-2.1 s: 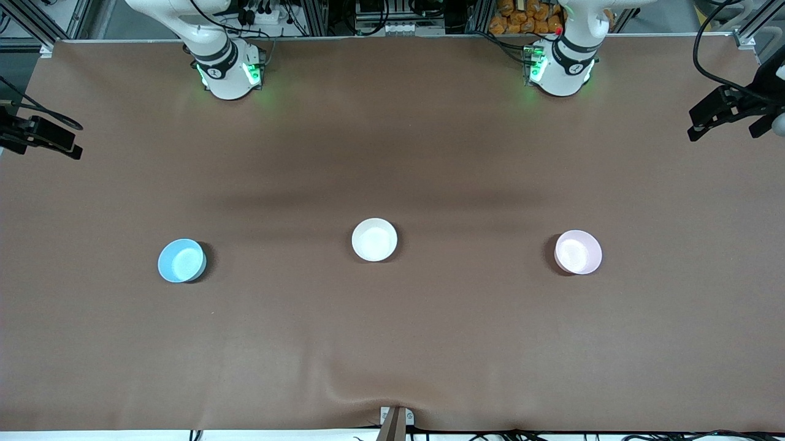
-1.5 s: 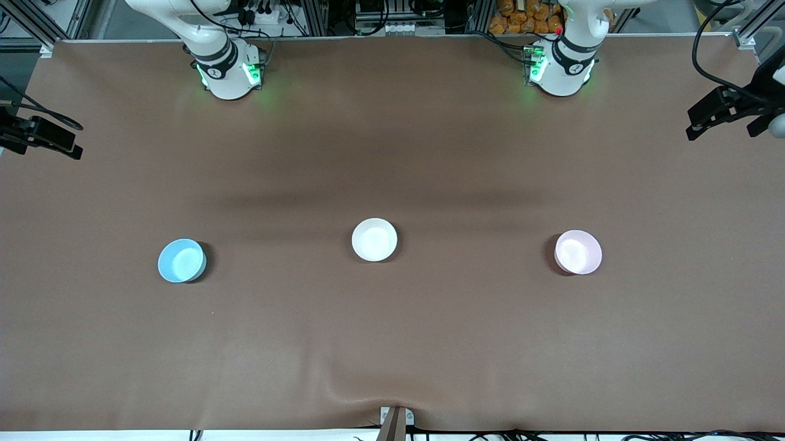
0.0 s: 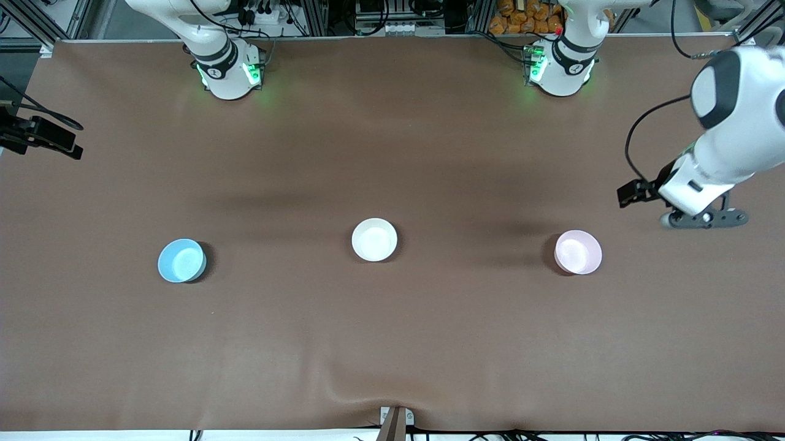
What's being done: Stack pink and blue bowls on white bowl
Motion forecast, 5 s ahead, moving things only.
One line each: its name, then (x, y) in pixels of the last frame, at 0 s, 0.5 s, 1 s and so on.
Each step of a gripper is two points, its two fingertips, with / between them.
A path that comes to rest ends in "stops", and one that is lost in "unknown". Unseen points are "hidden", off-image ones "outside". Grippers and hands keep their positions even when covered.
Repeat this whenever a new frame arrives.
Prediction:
pink bowl: (578, 252) (578, 252) (578, 252) (578, 252) (578, 252) (578, 252) (578, 252) (580, 254) (575, 252) (560, 247) (526, 235)
robot's left gripper: (623, 203)/(666, 202) (608, 226)/(647, 224) (605, 236)/(641, 234) (594, 243)/(628, 240) (587, 246)/(620, 243) (586, 249)/(617, 246) (594, 252)/(608, 251) (600, 253)/(603, 253) (600, 256)/(601, 256) (586, 246)/(587, 246) (552, 234)/(553, 234)
robot's right gripper: (26, 155)/(77, 159) (26, 155)/(77, 159) (32, 157)/(83, 160) (43, 161)/(93, 163) stops

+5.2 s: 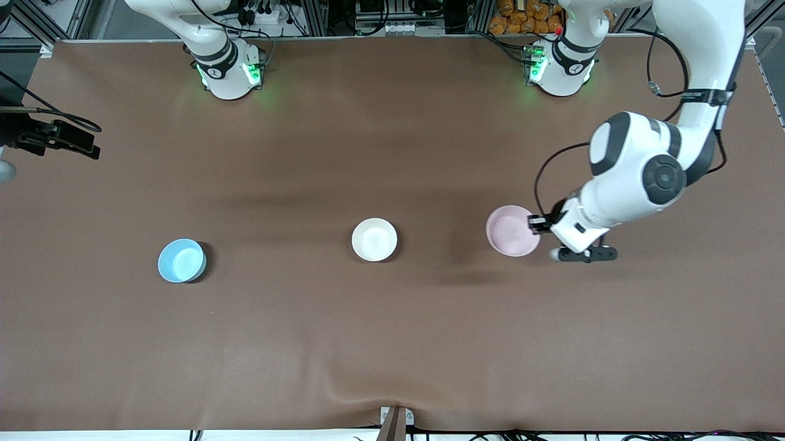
pink bowl: (513, 230) (476, 224) (439, 217) (400, 216) (379, 226) (374, 234) stops
blue bowl: (182, 261) (182, 261) (182, 261) (182, 261) (182, 261) (182, 261) (182, 261) (182, 261) (206, 259) (234, 257) (264, 254)
robot's left gripper: (534, 230)/(535, 230) (486, 216)/(487, 216) (456, 211)/(457, 210) (420, 211)/(421, 210) (396, 223)/(397, 223) (391, 230)/(392, 230) (380, 232)/(397, 228) (406, 228)/(441, 218) (471, 197)/(513, 186) (550, 176)/(597, 169) (605, 153)/(657, 149)
robot's right gripper: (44, 156)/(94, 158) (46, 160)/(96, 164) (46, 173)/(94, 178) (107, 227)/(145, 231) (113, 251)/(148, 249) (135, 258)/(167, 257) (144, 258)/(175, 258) (156, 259)/(174, 258) (166, 260)/(167, 260) (184, 265)/(185, 265) (248, 259)/(249, 259)

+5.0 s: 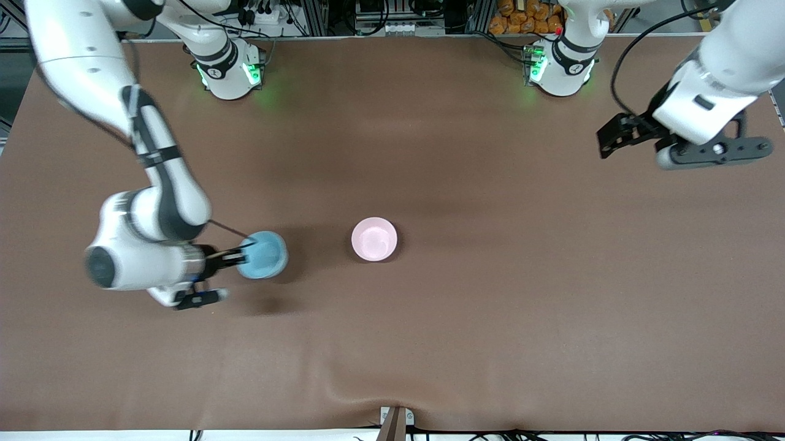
blue bowl: (261, 255) (307, 244) (352, 234) (367, 232) (369, 233) (372, 236) stops
robot's left gripper: (602, 155)/(654, 150) (627, 133)/(680, 127) stops
robot's right gripper: (242, 260)/(243, 260) (310, 239)/(311, 239) (337, 231)/(338, 231) (351, 230)/(351, 230) (350, 229)/(351, 229) (352, 231)/(353, 231) (330, 238)/(352, 237) (322, 245)/(355, 243) (275, 262)/(310, 261) (166, 262)/(204, 257) (77, 194)/(126, 191)

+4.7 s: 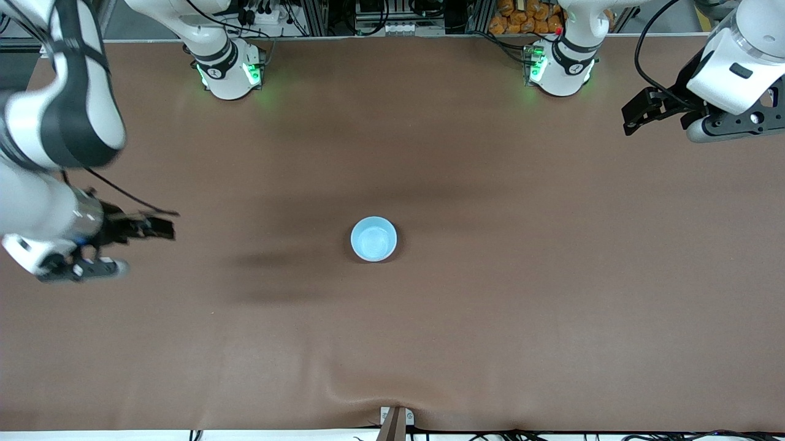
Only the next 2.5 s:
robot's left gripper: (628, 131)/(680, 124) (628, 131)/(681, 124) (629, 131)/(682, 124) (634, 133)/(686, 125) (645, 134)/(698, 127) (648, 133)/(701, 126)
robot's right gripper: (130, 244)/(172, 240) (47, 164)/(98, 164) (26, 149)/(78, 150) (28, 150)/(79, 152) stops

